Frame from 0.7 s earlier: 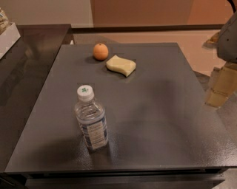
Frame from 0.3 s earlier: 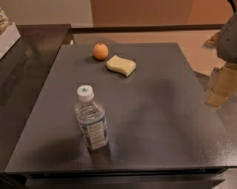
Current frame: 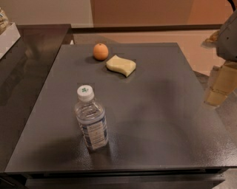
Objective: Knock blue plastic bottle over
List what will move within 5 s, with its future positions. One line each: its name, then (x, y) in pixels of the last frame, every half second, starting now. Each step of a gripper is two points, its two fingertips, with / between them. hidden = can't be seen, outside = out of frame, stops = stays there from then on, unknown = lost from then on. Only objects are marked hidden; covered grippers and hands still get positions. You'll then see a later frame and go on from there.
clear plastic bottle with blue label: (92, 120) (92, 120) (92, 120) (92, 120) (92, 120) (92, 120) (92, 120) (91, 118) (95, 110) (107, 100) (127, 91)
robot gripper with beige fingers: (208, 108)/(202, 45) (193, 106)/(187, 44) (173, 112)/(163, 50) (151, 120)/(135, 58) (128, 129)/(107, 66) (119, 133)/(98, 74) (111, 138)/(89, 83) (99, 134)/(84, 95) (98, 120)/(91, 95) (108, 110)/(103, 86) (128, 100)/(123, 79)

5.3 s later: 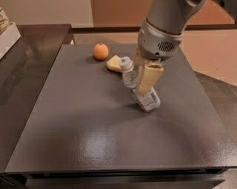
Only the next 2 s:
clear plastic bottle with blue label: (140, 86) (147, 87) (150, 90) (143, 87) (136, 84)
robot gripper with beige fingers: (141, 94)/(136, 74) (148, 94)/(143, 76) (150, 98)/(146, 80) (149, 109)/(140, 72) (148, 120)/(134, 63)

